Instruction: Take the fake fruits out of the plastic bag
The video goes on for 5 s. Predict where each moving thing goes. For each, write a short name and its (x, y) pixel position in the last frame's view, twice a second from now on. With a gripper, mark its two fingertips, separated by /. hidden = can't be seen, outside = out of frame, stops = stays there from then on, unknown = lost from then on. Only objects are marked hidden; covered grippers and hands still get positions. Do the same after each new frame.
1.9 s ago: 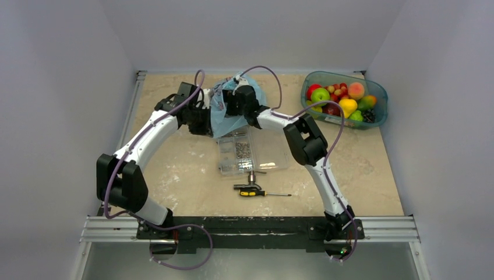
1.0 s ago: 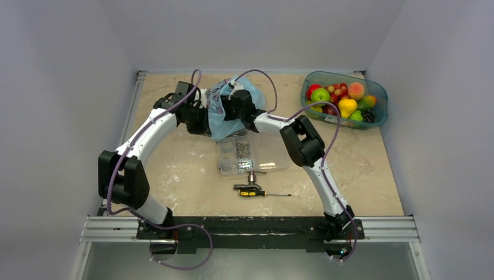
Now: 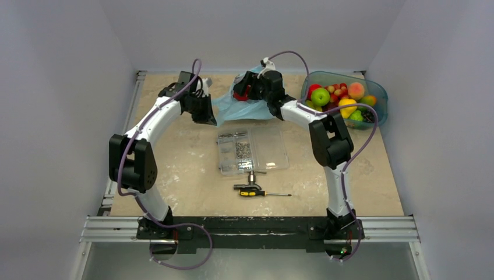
light blue plastic bag: (245, 99) (247, 102) (250, 105) (253, 107) (249, 105) (252, 103) stops
red and yellow pomegranate: (241, 95) (243, 103) (244, 109) (244, 110) (244, 109) (243, 108) (244, 109) (241, 111) (243, 101) (249, 99) (257, 81)
robot's left gripper: (216, 124)/(216, 124) (221, 130)/(221, 130) stops
robot's right gripper: (234, 87)/(245, 89) (233, 98)/(249, 99) (234, 94)/(249, 93) (258, 121)/(262, 121) (251, 109)/(263, 108) (244, 102)/(248, 102) (234, 109)/(245, 107) (229, 114)/(243, 110) (231, 106)/(243, 104) (239, 97)/(252, 97) (245, 85)/(258, 83)

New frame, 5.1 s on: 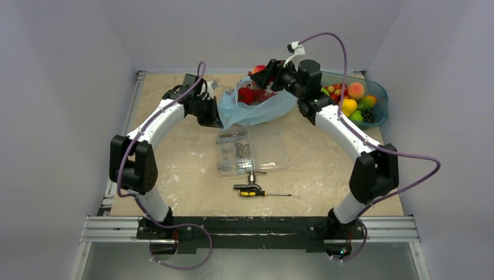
light blue plastic bag: (255, 103) (257, 103) (255, 100) (256, 99) (256, 97) (249, 95) (242, 98) stops
red and yellow pomegranate: (259, 73) (255, 84) (234, 96) (243, 84) (246, 89) (285, 70) (341, 72) hidden hidden (364, 100) (364, 100)
red apple: (246, 96) (247, 96) hidden (245, 96) hidden (242, 93) (236, 94) stops
bunch of red grapes: (262, 96) (264, 98) hidden (262, 97) hidden (261, 97) (251, 101) stops
robot's left gripper: (223, 127)/(223, 127) (226, 123)/(226, 123) (226, 120)/(226, 120) (226, 120)/(226, 120) (221, 108)/(221, 108) (213, 70)/(213, 70) (211, 86)/(211, 86) (212, 101)/(212, 101) (212, 103)/(212, 103) (212, 104)/(212, 104) (206, 106)/(206, 106)
robot's right gripper: (253, 76)/(264, 75) (249, 84)/(254, 87) (233, 94)/(232, 98) (247, 80)/(238, 89) (245, 88)/(238, 98) (282, 58)/(276, 66) (337, 63)/(345, 73) (351, 86)/(364, 94) (350, 92)/(369, 101) (294, 71)/(316, 75) (225, 74)/(236, 72)

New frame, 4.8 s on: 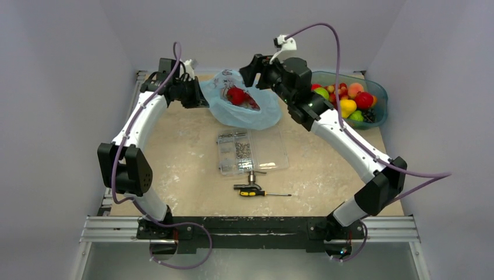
red apple: (235, 95) (233, 95) (239, 100) (245, 93) (245, 93) (246, 93) (246, 92) (245, 91) (246, 90) (248, 94) (248, 94)
robot's left gripper: (209, 105)/(209, 105) (205, 110)/(205, 110) (210, 125)/(210, 125) (215, 123)/(215, 123) (220, 123)/(220, 123) (222, 123)/(222, 123) stops
robot's right gripper: (242, 69)/(257, 68) (228, 101)/(235, 100) (252, 105)/(257, 105) (253, 93)/(262, 92) (239, 91)/(250, 92) (238, 96)/(247, 98) (237, 91)/(250, 99) (235, 84)/(246, 93) (234, 81)/(242, 88) (239, 91)/(248, 97) (242, 92)/(254, 96)

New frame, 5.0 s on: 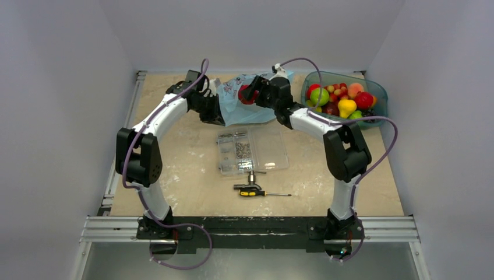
red apple: (248, 94) (259, 84) hidden hidden hidden hidden (339, 91) stops
robot's right gripper: (243, 92)/(255, 96) (261, 77)/(277, 80) (322, 65)/(338, 73) (337, 84)/(352, 91) (333, 85)/(352, 92) (329, 81)/(349, 87) (260, 81)/(273, 80) (243, 104)/(249, 103) (233, 86)/(243, 89) (245, 80)/(253, 88) (247, 75)/(252, 88)

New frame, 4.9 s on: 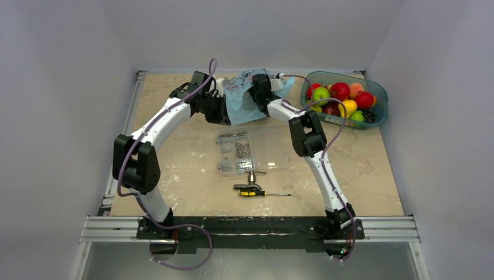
robot's right gripper: (247, 75)/(252, 88) (251, 78)/(252, 84) (254, 85)/(254, 85) (249, 96)/(249, 96) (250, 91)/(250, 91) (243, 104)/(248, 106) (250, 104)/(259, 109) (246, 97)/(255, 103) (245, 95)/(245, 95) (242, 96)/(253, 98) (239, 96)/(249, 98)

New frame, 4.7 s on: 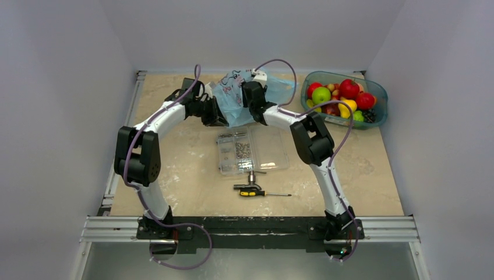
light blue plastic bag: (249, 97) (247, 96) (246, 90) (247, 84) (244, 94) (238, 91) (230, 91) (216, 94) stops
bunch of red grapes: hidden hidden hidden (239, 87) (243, 89) (244, 92) (219, 103) (268, 79) (312, 82) (327, 98) (332, 105)
robot's left gripper: (229, 124)/(229, 124) (229, 124)/(229, 124) (223, 120)/(223, 120) (211, 113)/(211, 113) (213, 117)/(213, 117) (211, 119)/(211, 119) (193, 112)/(193, 112) (165, 110)/(175, 103) (154, 101)/(168, 93) (176, 100)/(191, 96) (192, 104)/(208, 104)
robot's right gripper: (240, 94)/(252, 96) (241, 99)/(246, 100) (240, 89)/(241, 89) (243, 75)/(244, 76) (244, 78)/(245, 79) (250, 76)/(250, 76) (215, 100)/(216, 100) (263, 58)/(264, 58) (323, 71)/(325, 71) (333, 81)/(334, 81) (332, 82)/(345, 78)

